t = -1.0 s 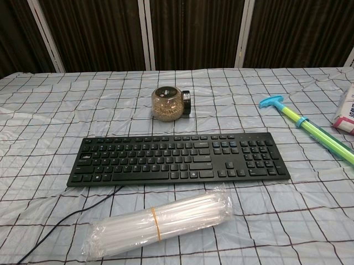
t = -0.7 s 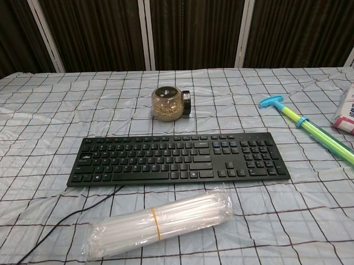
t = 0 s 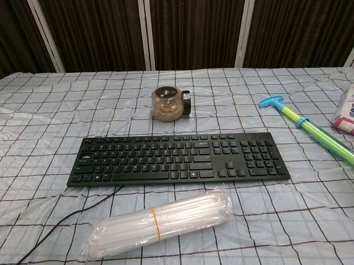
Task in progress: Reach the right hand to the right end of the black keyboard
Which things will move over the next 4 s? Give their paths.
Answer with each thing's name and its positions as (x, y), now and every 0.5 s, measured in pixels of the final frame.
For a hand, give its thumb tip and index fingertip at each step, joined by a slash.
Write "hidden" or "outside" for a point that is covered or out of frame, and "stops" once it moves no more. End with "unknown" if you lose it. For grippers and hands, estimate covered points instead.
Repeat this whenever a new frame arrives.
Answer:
right robot hand: outside (315, 136)/(295, 109) (289, 150)/(272, 129) (279, 157)/(264, 139) (275, 158)/(263, 142) (272, 159)/(261, 142) (271, 161)/(260, 142) (272, 153)/(259, 133) (272, 124)/(256, 95)

